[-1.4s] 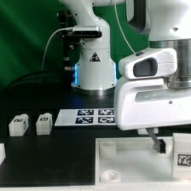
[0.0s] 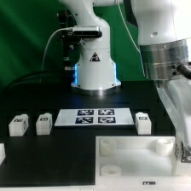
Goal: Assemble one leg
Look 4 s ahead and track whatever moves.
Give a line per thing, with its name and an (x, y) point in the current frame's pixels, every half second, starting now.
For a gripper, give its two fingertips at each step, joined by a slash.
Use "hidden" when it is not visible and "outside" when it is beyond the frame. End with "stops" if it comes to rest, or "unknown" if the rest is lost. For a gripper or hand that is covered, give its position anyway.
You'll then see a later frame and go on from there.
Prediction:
white square tabletop: (143, 160) (141, 162) (141, 162) (141, 162) (141, 162) (142, 161) (139, 153) (136, 158) (135, 160)
white table leg with tags: (185, 155) (180, 158) (180, 158) (180, 158) (179, 157) (182, 156) (178, 154) (170, 154) (169, 154)
gripper: (185, 142)/(189, 151) (180, 141)/outside (170, 144)/outside (159, 152)/outside (171, 151)/outside (179, 148)/outside (189, 148)/(188, 158) (189, 146)/(185, 161) outside/(189, 148)

